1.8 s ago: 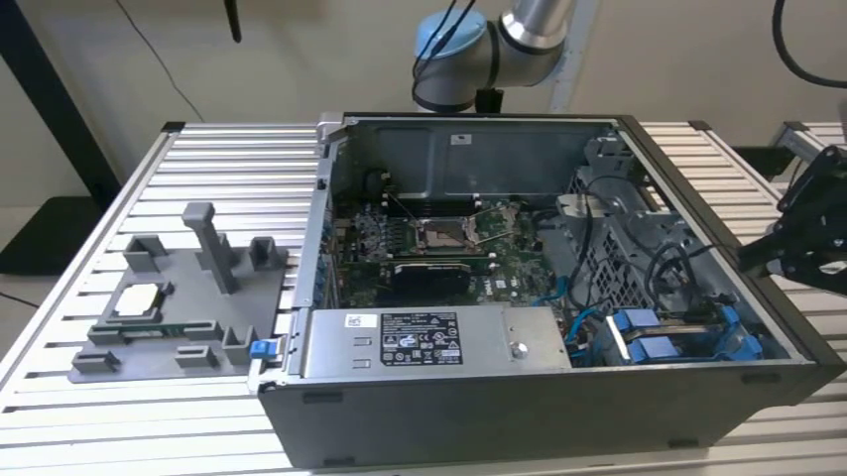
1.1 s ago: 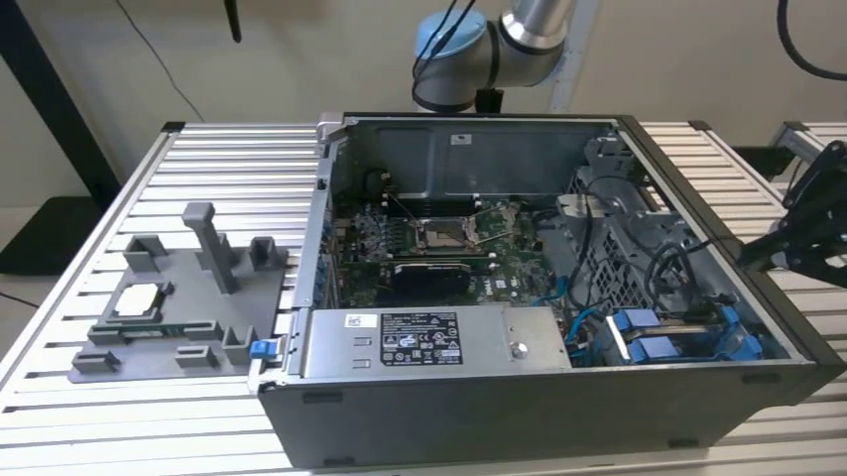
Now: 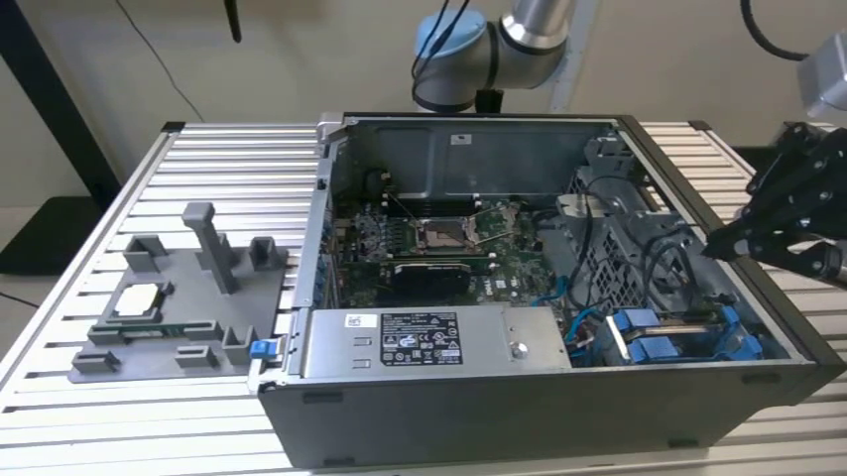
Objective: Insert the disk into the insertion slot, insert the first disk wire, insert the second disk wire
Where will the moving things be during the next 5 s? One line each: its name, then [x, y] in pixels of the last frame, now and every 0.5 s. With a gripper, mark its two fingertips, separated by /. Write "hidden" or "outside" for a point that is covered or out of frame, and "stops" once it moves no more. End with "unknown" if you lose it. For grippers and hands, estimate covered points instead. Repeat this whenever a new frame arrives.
black disk cable: [651, 254] [637, 252] [631, 253] [630, 257] [639, 263] [646, 268] stops
gripper: [717, 247]/[717, 247] [690, 248]/[690, 248] [671, 253]/[671, 253] [677, 268]/[677, 268] [690, 281]/[690, 281] [701, 293]/[701, 293] [703, 296]/[703, 296] stops

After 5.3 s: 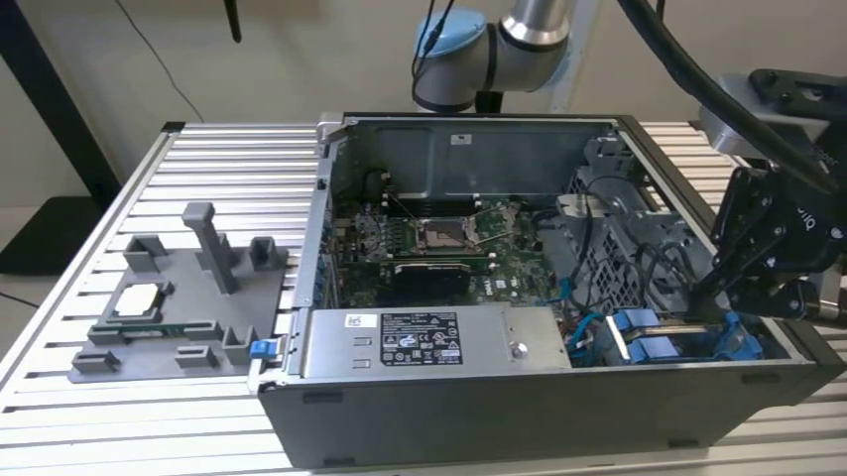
gripper: [705, 304]/[705, 304] [707, 313]/[707, 313] [707, 315]/[707, 315] [700, 307]/[700, 307] [694, 301]/[694, 301] [690, 299]/[690, 299] [687, 299]/[687, 299] stops

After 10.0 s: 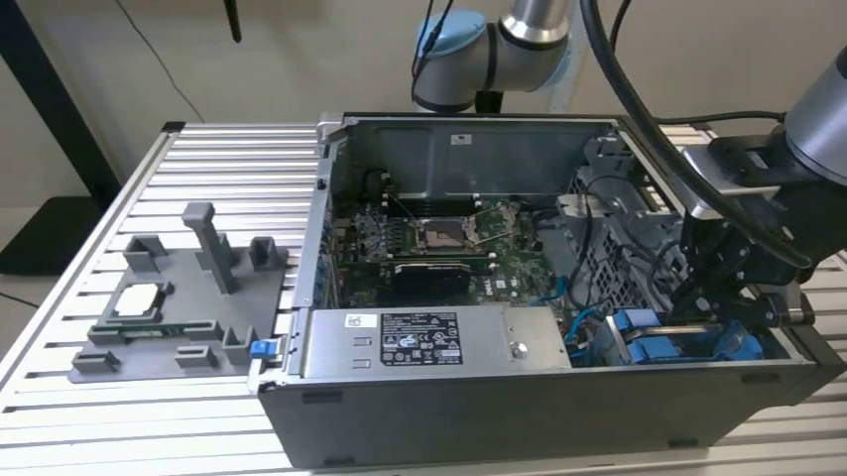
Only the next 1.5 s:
gripper: [684, 305]/[684, 305] [677, 290]/[693, 320] [678, 247]/[724, 331] [690, 229]/[739, 315]

